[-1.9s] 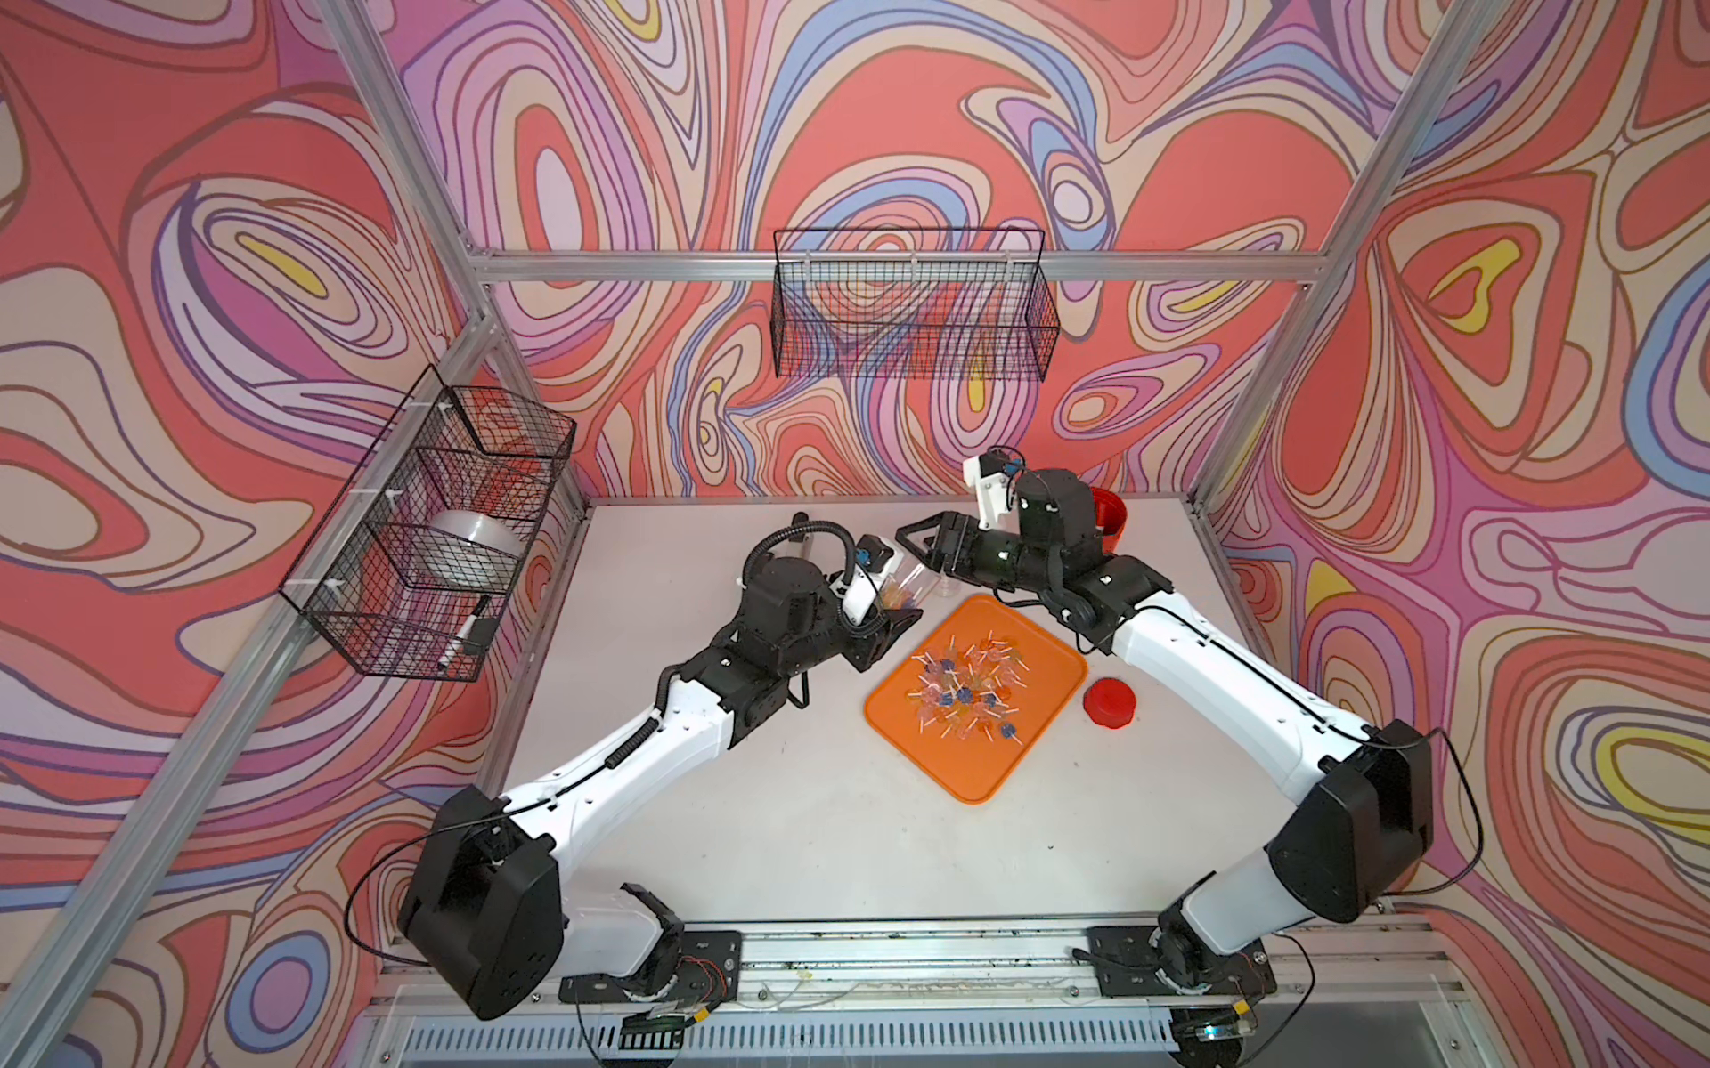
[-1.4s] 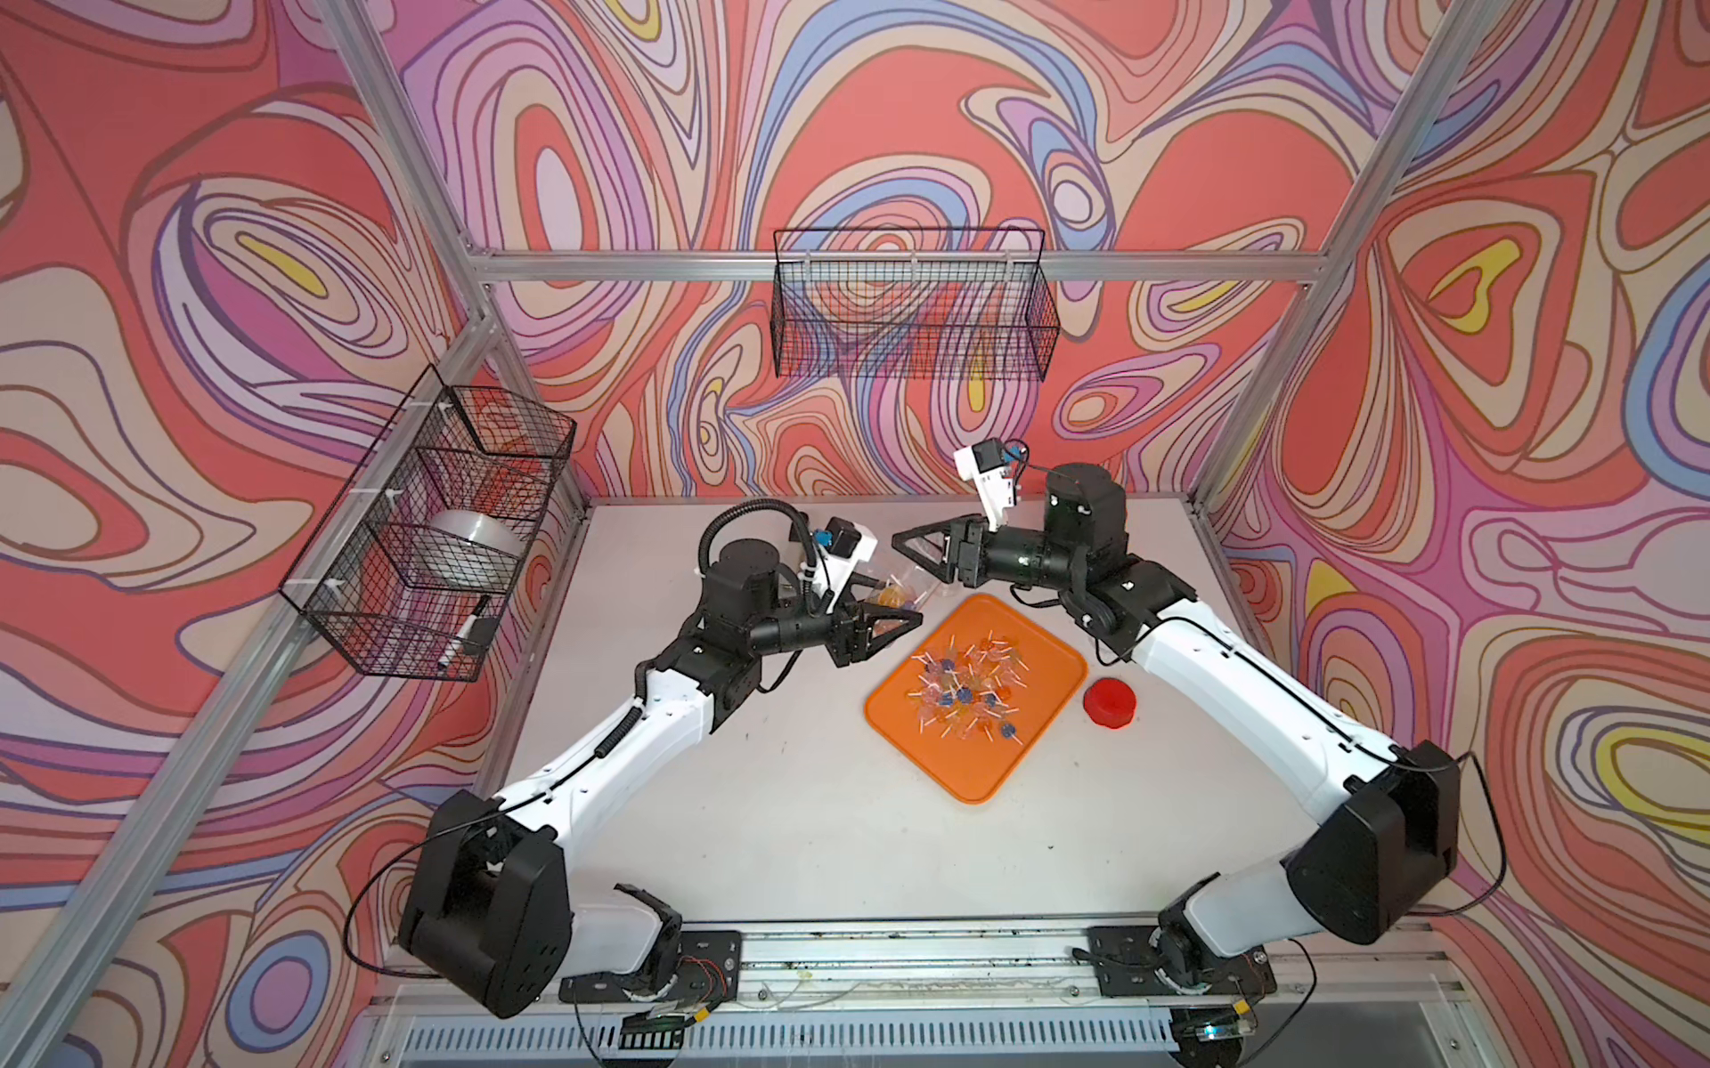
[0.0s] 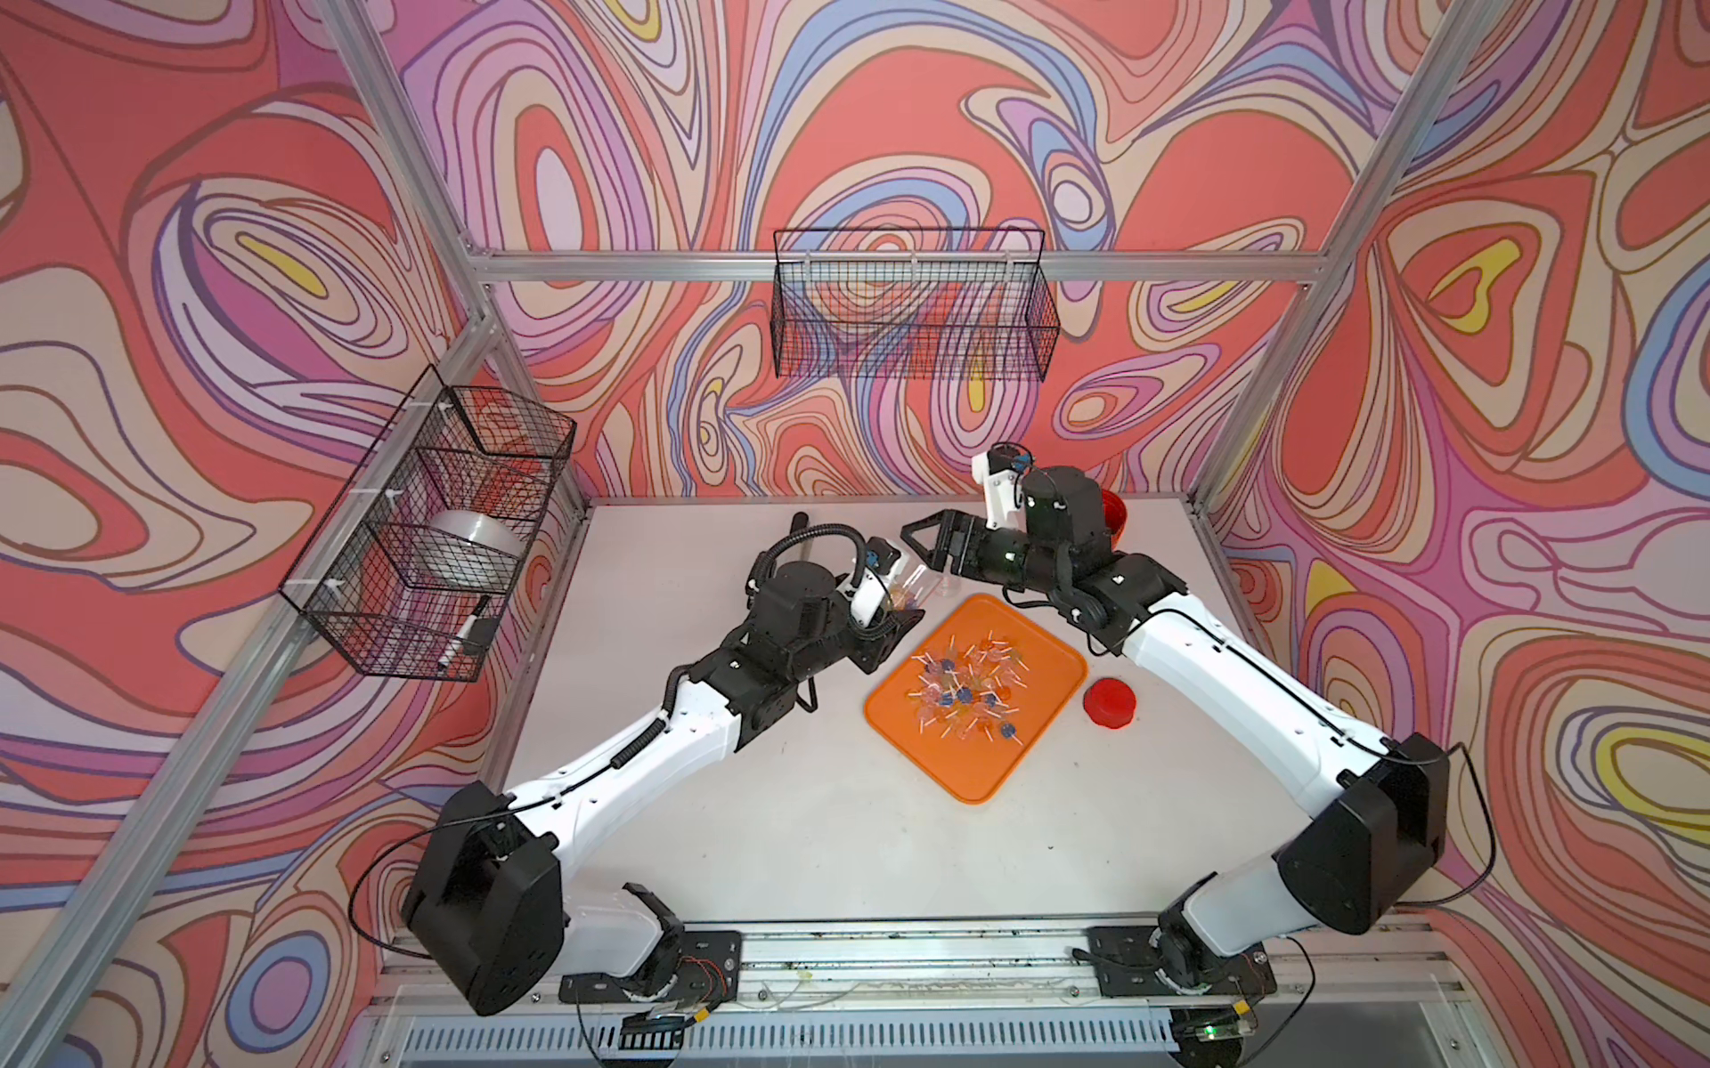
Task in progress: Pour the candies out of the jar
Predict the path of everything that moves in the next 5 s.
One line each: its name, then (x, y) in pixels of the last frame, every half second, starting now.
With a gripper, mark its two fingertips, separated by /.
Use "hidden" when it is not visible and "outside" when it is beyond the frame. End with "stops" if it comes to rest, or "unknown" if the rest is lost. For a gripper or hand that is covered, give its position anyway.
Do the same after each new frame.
robot's right gripper: (904, 531)/(941, 541) (901, 537)/(930, 547) (897, 547)/(915, 542) (902, 551)/(914, 537) (908, 502)/(952, 506) (904, 523)/(937, 535) (899, 531)/(926, 541) (898, 534)/(928, 545) (896, 538)/(920, 547) (893, 537)/(910, 532) (898, 537)/(914, 529)

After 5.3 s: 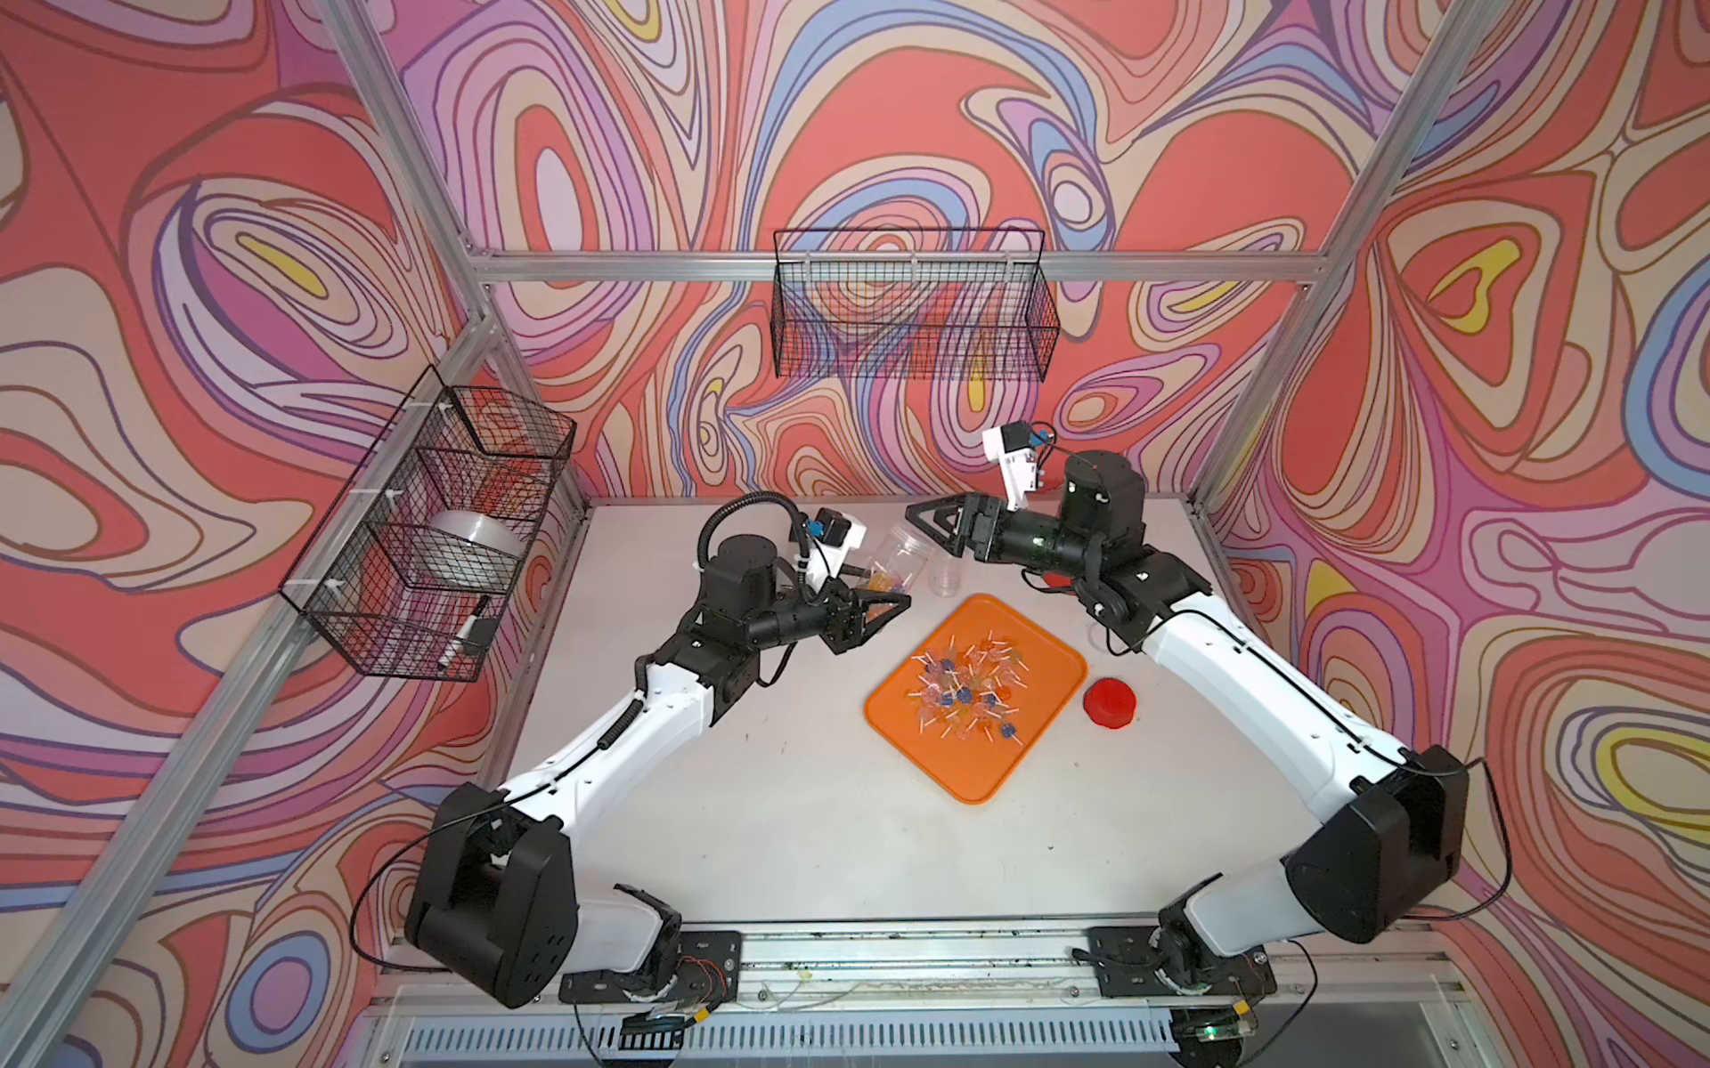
clear plastic jar: (890, 566) (901, 584) (900, 587) (897, 587) (895, 585) (895, 582) (919, 590) (909, 584) (900, 578) stops
clear round jar lid: (914, 542) (918, 555) (916, 560) (914, 561) (916, 561) (916, 558) (940, 569) (927, 560) (916, 552) stops
small lollipop candies: (876, 579) (890, 599) (889, 603) (887, 602) (884, 595) (882, 593) (903, 603) (896, 599) (889, 594) stops
robot's right gripper: (908, 511)/(933, 517) (899, 522)/(935, 534) (899, 536)/(931, 547) (896, 544)/(920, 552) (893, 546)/(906, 535) (894, 540)/(921, 531) (910, 509)/(947, 520) (902, 532)/(931, 542) stops

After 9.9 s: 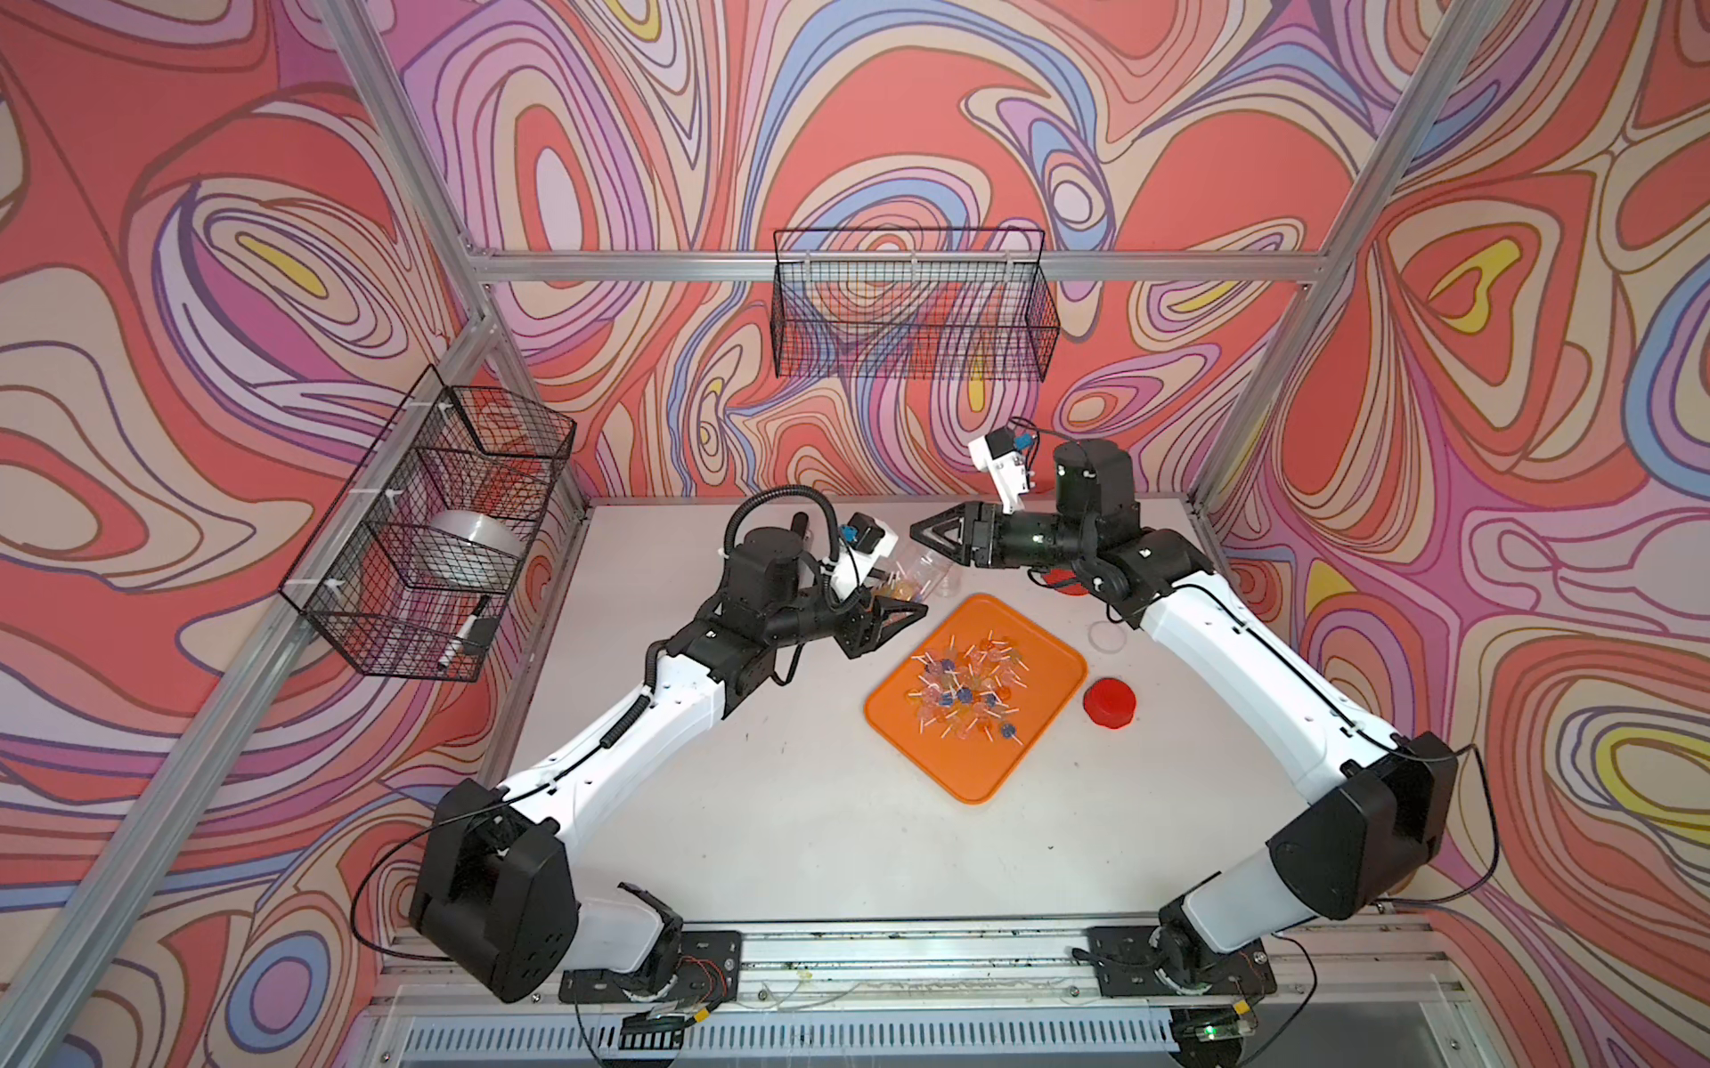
clear round jar lid: (927, 539) (936, 542) (969, 566) (1039, 611) (1125, 656) (1127, 665) (1125, 661) (1125, 632) (1151, 677) (1179, 723) (1197, 738)
small lollipop candies: (895, 590) (898, 598) (884, 608) stops
robot's left gripper: (900, 583)/(920, 607) (907, 590)/(925, 615) (890, 597)/(911, 618) (863, 614)/(887, 632) stops
robot's right gripper: (911, 532)/(930, 535) (915, 526)/(933, 522) (938, 525)/(962, 520) (1035, 602)/(1062, 605) (1125, 642)/(1149, 655) (1128, 658)/(1156, 676) (1118, 663)/(1151, 683) (1116, 624)/(1163, 652) (1123, 622)/(1174, 650) (1119, 658)/(1170, 693) (1158, 683)/(1212, 735)

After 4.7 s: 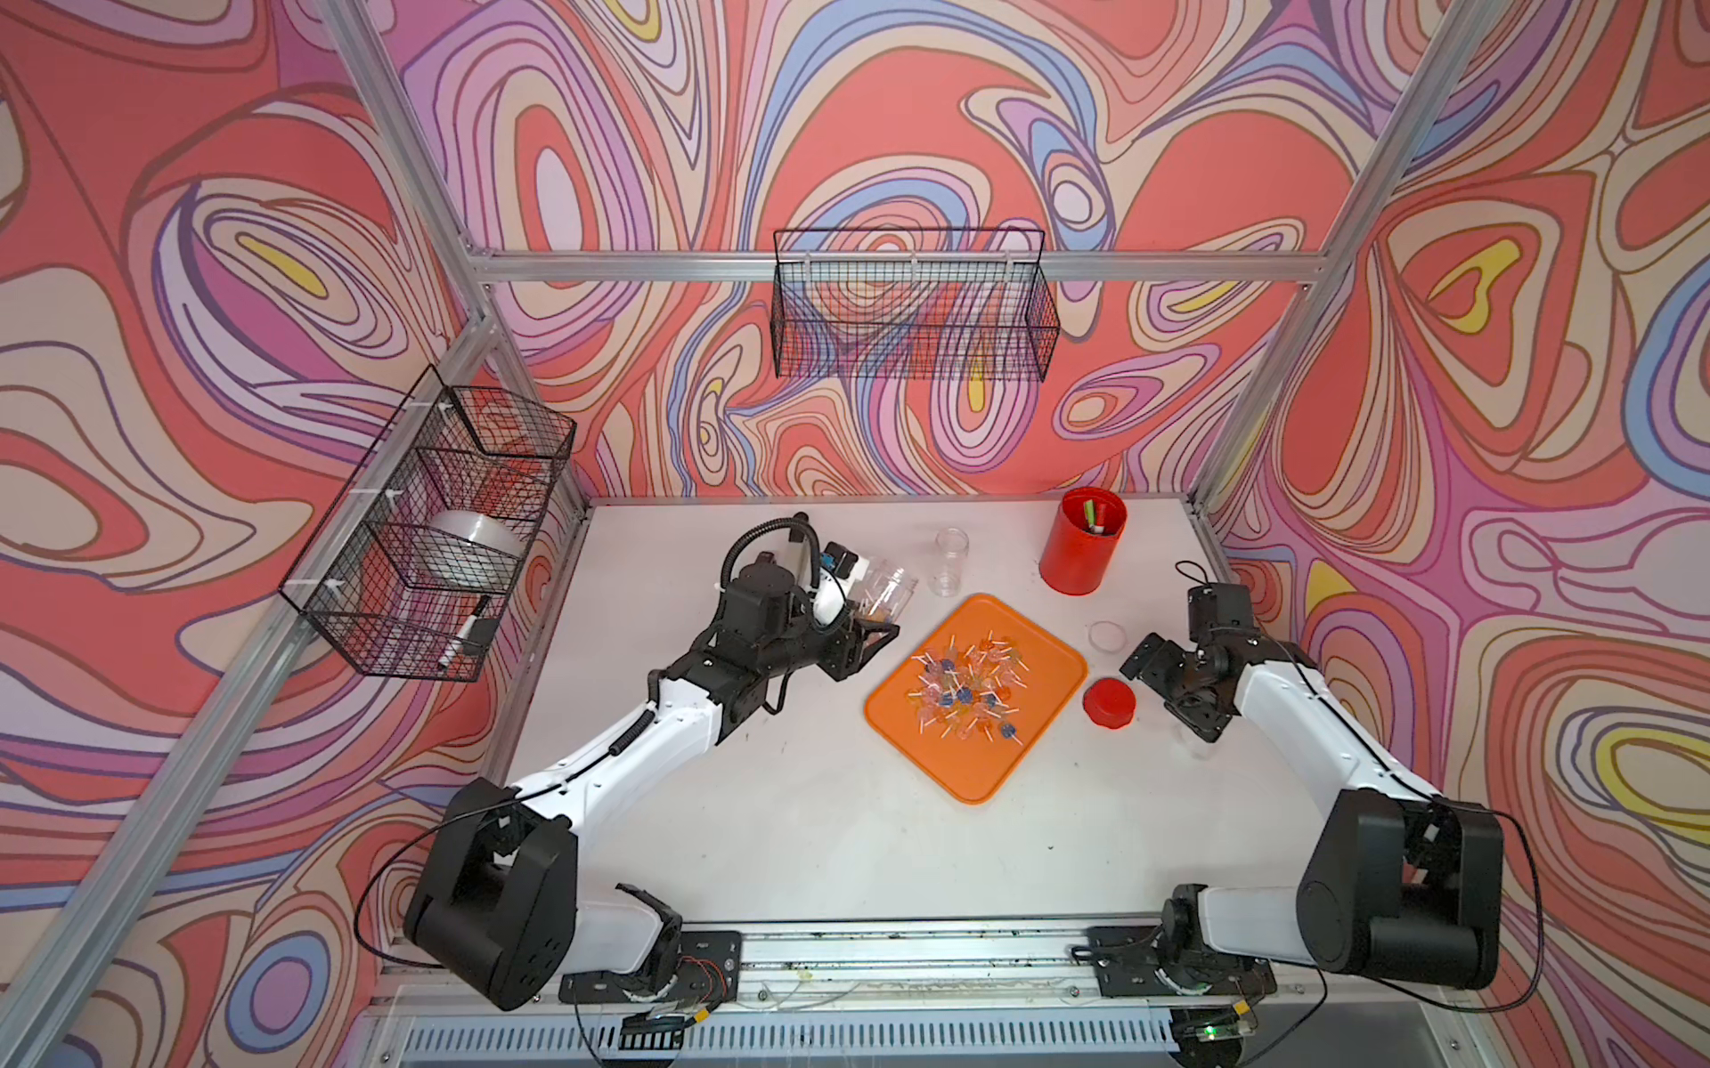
clear plastic jar: (890, 595) (891, 597) (895, 592) (894, 584) (890, 590) (887, 593) (884, 595) (884, 595) (887, 603) (914, 630) (957, 667)
clear round jar lid: (1189, 734) (1193, 733) (1173, 708) (1166, 687) stops
robot's left gripper: (867, 610)/(891, 628) (868, 611)/(891, 629) (877, 607)/(900, 624) (874, 600)/(898, 616) (867, 608)/(891, 625) (864, 614)/(888, 631) (863, 612)/(887, 630) (864, 612)/(887, 630) (864, 614)/(888, 632) (896, 645)/(919, 668) (926, 670)/(941, 698)
robot's right gripper: (1131, 672)/(1185, 716) (1165, 705)/(1217, 759) (1132, 692)/(1173, 747) (1139, 661)/(1187, 710) (1131, 698)/(1171, 730) (1146, 688)/(1180, 711) (1153, 690)/(1163, 697) (1142, 666)/(1163, 680) (1158, 632)/(1214, 667) (1120, 563)/(1154, 602) (1119, 581)/(1151, 620)

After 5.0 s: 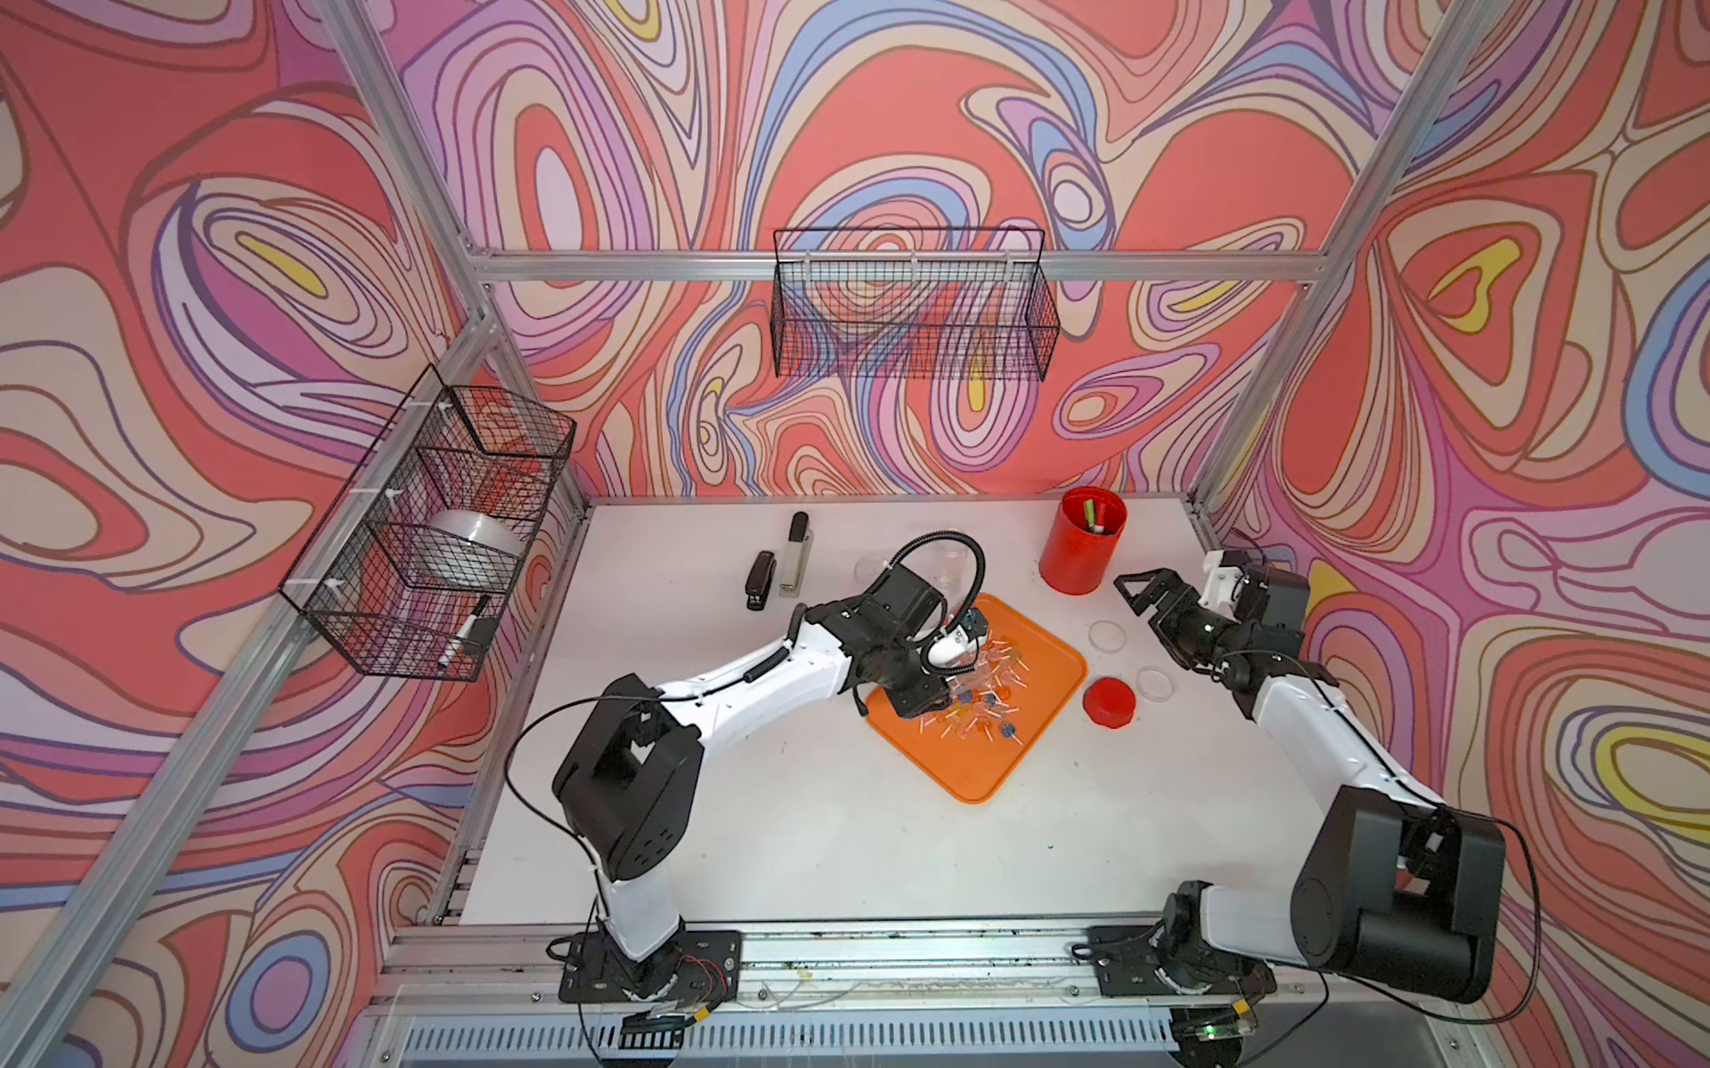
clear plastic jar: (957, 667) (957, 667) (959, 674) (957, 689) (956, 694) (948, 693) (922, 684) (867, 620) (842, 606) (850, 618) (851, 630)
robot's left gripper: (926, 671)/(942, 700) (933, 635)/(940, 667) (925, 648)/(920, 680) (897, 657)/(883, 685) (902, 641)/(884, 669) (905, 631)/(887, 659) (875, 647)/(876, 681) (837, 622)/(865, 642) (829, 607)/(855, 623) (849, 615)/(871, 633) (838, 610)/(881, 640)
robot's right gripper: (1119, 581)/(1150, 620) (1124, 589)/(1160, 629) (1125, 589)/(1161, 629) (1126, 588)/(1161, 628) (1126, 587)/(1161, 628) (1124, 587)/(1159, 627) (1099, 580)/(1123, 609) (967, 590)/(985, 603) (874, 582)/(890, 582) (852, 586)/(870, 581) (853, 585)/(868, 581)

